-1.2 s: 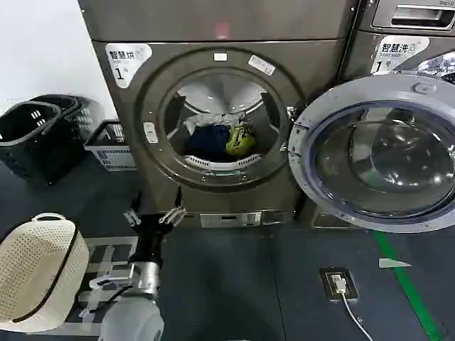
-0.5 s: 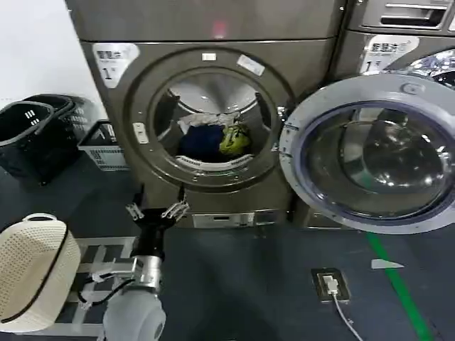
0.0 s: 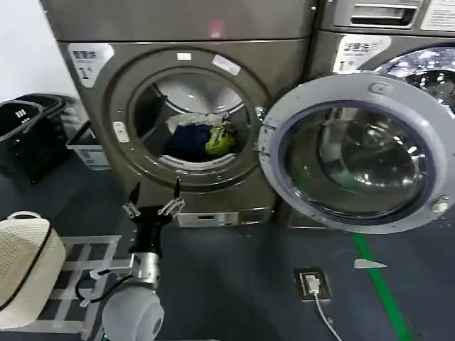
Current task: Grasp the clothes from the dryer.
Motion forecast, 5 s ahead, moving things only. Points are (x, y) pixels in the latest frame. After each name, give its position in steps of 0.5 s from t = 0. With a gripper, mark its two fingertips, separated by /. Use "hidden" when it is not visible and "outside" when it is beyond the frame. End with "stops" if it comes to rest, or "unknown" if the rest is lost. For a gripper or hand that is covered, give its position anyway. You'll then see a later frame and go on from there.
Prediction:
dark blue garment: (189, 141) (182, 142) (183, 149) (183, 157) (179, 169) (177, 180) (175, 193) (175, 199) stops
yellow-green garment: (221, 139) (214, 140) (215, 147) (216, 155) (212, 167) (212, 179) (211, 193) (212, 199) stops
robot gripper: (139, 181)/(178, 177) (139, 180)/(178, 175) (140, 180)/(178, 178) (141, 182)/(179, 183) (141, 183)/(180, 182) (142, 183)/(181, 181) (143, 183)/(182, 181) (146, 182)/(183, 179) (160, 173)/(192, 172) (177, 166)/(202, 167) (186, 175)/(209, 178)

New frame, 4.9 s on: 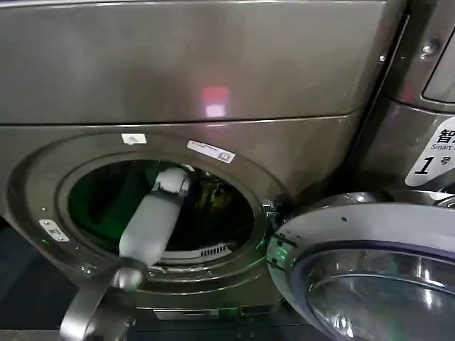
dark blue garment: (175, 200) (175, 202) (175, 204) (175, 205) (175, 210) (178, 213) (187, 208) (197, 196) (193, 191) stops
yellow-green garment: (212, 200) (212, 201) (212, 203) (213, 204) (212, 204) (212, 210) (217, 198) (224, 181) hidden hidden hidden
robot gripper: (186, 172)/(210, 175) (186, 189)/(206, 190) (185, 206)/(203, 205) (183, 221)/(200, 217) (182, 230)/(198, 227) (188, 229)/(195, 227) (195, 208)/(199, 206) (196, 175)/(201, 175) (187, 166)/(192, 166) (178, 158)/(183, 158) (172, 153)/(177, 153)

